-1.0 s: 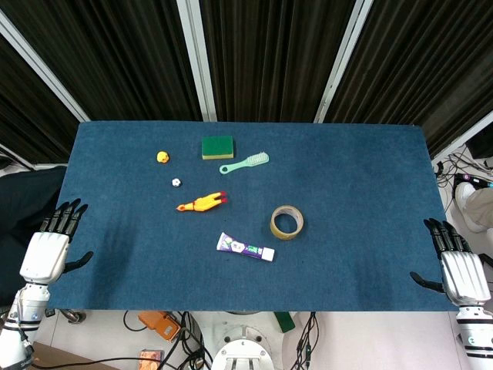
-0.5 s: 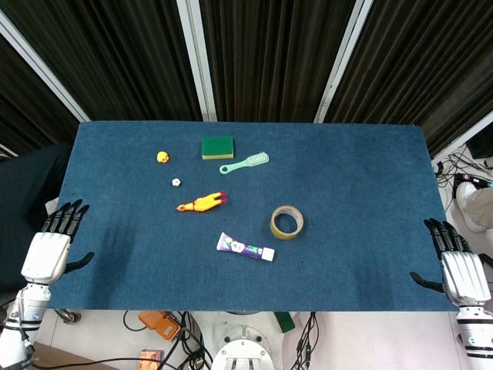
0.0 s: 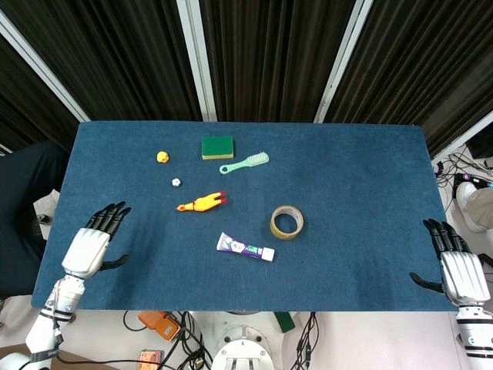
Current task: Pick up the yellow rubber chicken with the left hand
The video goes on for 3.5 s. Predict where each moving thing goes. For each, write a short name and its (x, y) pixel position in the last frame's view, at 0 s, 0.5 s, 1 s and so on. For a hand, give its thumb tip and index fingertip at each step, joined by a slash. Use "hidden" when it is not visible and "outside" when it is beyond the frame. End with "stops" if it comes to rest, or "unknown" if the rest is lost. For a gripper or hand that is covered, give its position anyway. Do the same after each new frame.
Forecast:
yellow rubber chicken: (203, 203) (203, 203) (203, 203) (203, 203) (203, 203) (198, 205) (193, 202) (190, 192)
left robot hand: (128, 257)/(130, 208) (175, 237)/(183, 193) (194, 227)/(205, 193) (208, 222)/(218, 195) (211, 216)/(220, 195) (207, 212)/(215, 199) (202, 207)/(209, 195) (204, 195)/(210, 185)

